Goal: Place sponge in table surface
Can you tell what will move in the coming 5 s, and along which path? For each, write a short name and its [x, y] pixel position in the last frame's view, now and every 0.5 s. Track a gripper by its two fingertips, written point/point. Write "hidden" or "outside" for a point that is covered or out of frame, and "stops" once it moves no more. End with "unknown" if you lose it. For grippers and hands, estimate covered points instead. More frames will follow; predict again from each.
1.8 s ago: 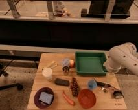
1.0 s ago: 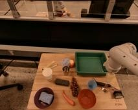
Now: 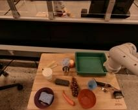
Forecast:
robot's right gripper: [108, 81]/[104, 65] [108, 81]/[104, 65] [108, 81]/[104, 65] [108, 81]/[104, 65] [108, 81]/[104, 65] [108, 81]/[104, 65] [108, 81]/[104, 65] [107, 84]/[103, 68] [103, 85]/[99, 69] [97, 88]/[92, 72] [95, 92]/[89, 75]

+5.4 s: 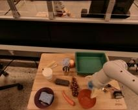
robot's right gripper: [92, 96]/[85, 78] [86, 99]/[79, 81] [82, 104]/[74, 86] [78, 106]/[70, 88] [72, 109]/[63, 90] outside/[60, 91] outside/[56, 91] outside/[54, 92] outside/[49, 94] outside/[45, 93] outside/[44, 92]

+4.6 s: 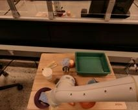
robot's right gripper: outside/[45, 94] outside/[43, 92] outside/[42, 91] [44, 109]/[42, 90] [44, 107]/[42, 88] [44, 107]/[43, 88] [44, 107]/[43, 89] [44, 107]/[42, 89] [43, 107]/[42, 89] [43, 107]/[42, 88] [43, 105]/[42, 90]

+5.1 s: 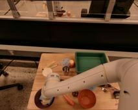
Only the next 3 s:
robot's right gripper: [43, 104]/[42, 90] [44, 104]/[43, 90] [46, 103]/[45, 90] [46, 104]/[46, 90] [46, 105]/[47, 91] [46, 106]/[47, 93] [46, 101]/[46, 97]

